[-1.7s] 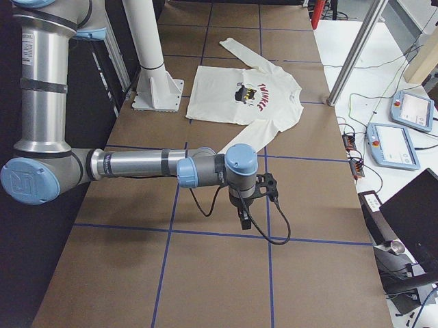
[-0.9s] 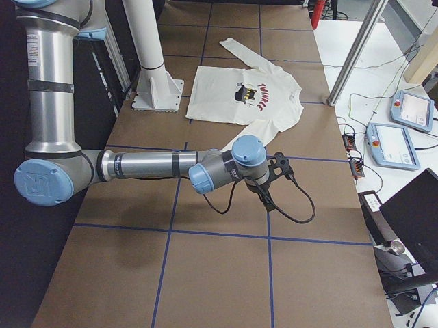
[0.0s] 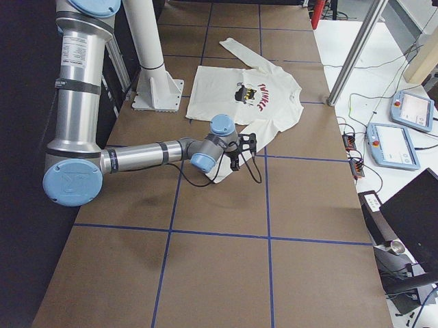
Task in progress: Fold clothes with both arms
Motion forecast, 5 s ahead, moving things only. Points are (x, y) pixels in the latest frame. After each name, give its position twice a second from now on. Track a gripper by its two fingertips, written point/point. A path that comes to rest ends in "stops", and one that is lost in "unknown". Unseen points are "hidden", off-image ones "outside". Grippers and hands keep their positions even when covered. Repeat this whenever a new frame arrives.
robot's right gripper: (237, 154)/(237, 169) (221, 168)/(220, 179) (215, 175)/(215, 184) (214, 179)/(214, 185) (216, 179)/(216, 179) (227, 157)/(227, 157) (251, 109)/(251, 109) (271, 67)/(271, 67) (272, 55)/(272, 55) (266, 56)/(266, 56) (267, 50)/(267, 57)

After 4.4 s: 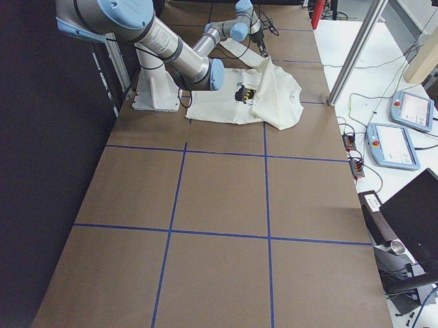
robot's left gripper: outside outside outside (266, 8)/(259, 13) (251, 25)/(244, 31) (235, 35)/(226, 40) (229, 39)/(220, 44) (228, 41)/(220, 45) (226, 42)/(219, 46) (225, 44)/(224, 45) (233, 41)/(233, 41)
robot's right gripper: (267, 57)/(267, 57) (266, 52)/(266, 57) (275, 48)/(276, 57) (286, 70)/(291, 81) (280, 112)/(290, 125) (258, 138)/(268, 153) (253, 143)/(263, 160) (252, 146)/(261, 163) (251, 149)/(260, 166) stops

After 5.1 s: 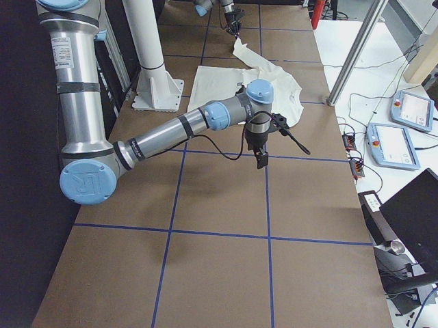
robot's left gripper: (238, 40)/(238, 40) (263, 35)/(263, 35) (282, 41)/(282, 42) (272, 73)/(272, 74) (258, 93)/(257, 93) (257, 97)/(255, 100) (262, 87)/(258, 94) (276, 55)/(269, 63) (287, 29)/(278, 38) (288, 23)/(279, 32) (287, 23)/(278, 32)
robot's right gripper: (251, 150)/(259, 167) (251, 151)/(260, 168) (252, 151)/(261, 168) (252, 152)/(261, 170) (252, 153)/(261, 171) (253, 152)/(262, 170) (259, 136)/(270, 152) (259, 105)/(270, 117) (259, 90)/(266, 99) (256, 90)/(262, 97) (258, 99)/(263, 103)

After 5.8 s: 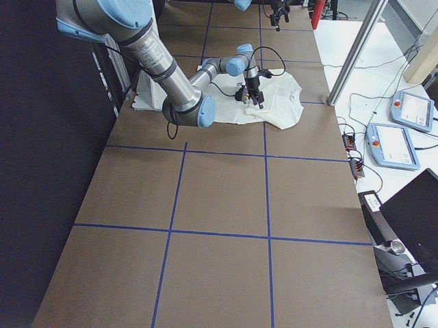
robot's left gripper: (287, 24)/(278, 32) (287, 24)/(278, 32) (286, 24)/(278, 32) (283, 26)/(276, 34) (263, 35)/(258, 41) (237, 44)/(235, 49) (213, 57)/(212, 62) (201, 66)/(201, 68) stops
robot's right gripper: (256, 105)/(261, 109) (258, 110)/(265, 113) (267, 120)/(275, 122) (263, 101)/(271, 108) (242, 81)/(243, 93) (215, 83)/(211, 97) (197, 89)/(192, 102) stops

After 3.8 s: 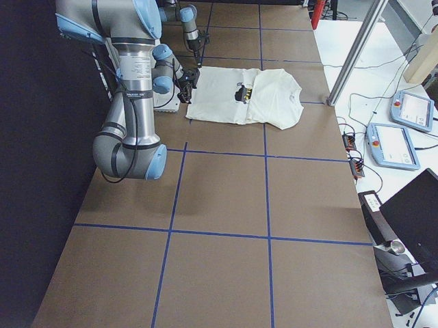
robot's right gripper: (195, 89)/(191, 103) (195, 91)/(190, 104) (195, 91)/(191, 105) (195, 91)/(191, 105) (195, 91)/(190, 105) (191, 103)/(186, 112) (189, 111)/(185, 118) (190, 111)/(186, 117) (191, 112)/(187, 118) (191, 114)/(189, 118) (193, 114)/(193, 114)

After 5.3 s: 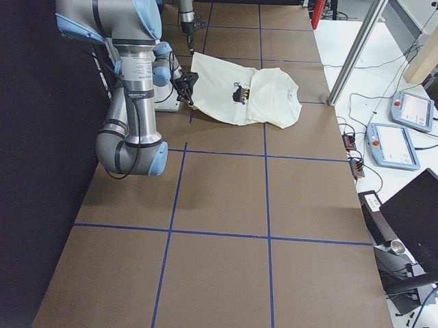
robot's left gripper: (193, 56)/(193, 56) (186, 33)/(186, 33) (200, 34)/(200, 34) (232, 40)/(232, 40) (252, 51)/(252, 51) (259, 62)/(259, 62) (260, 66)/(260, 66) (260, 63)/(259, 66) (251, 54)/(248, 62) (234, 62)/(230, 68) (225, 69)/(223, 73)
robot's right gripper: (192, 105)/(192, 105) (180, 85)/(180, 86) (194, 82)/(194, 82) (228, 92)/(228, 92) (250, 107)/(250, 107) (257, 118)/(257, 118) (260, 117)/(260, 117) (263, 114)/(262, 118) (265, 107)/(265, 118) stops

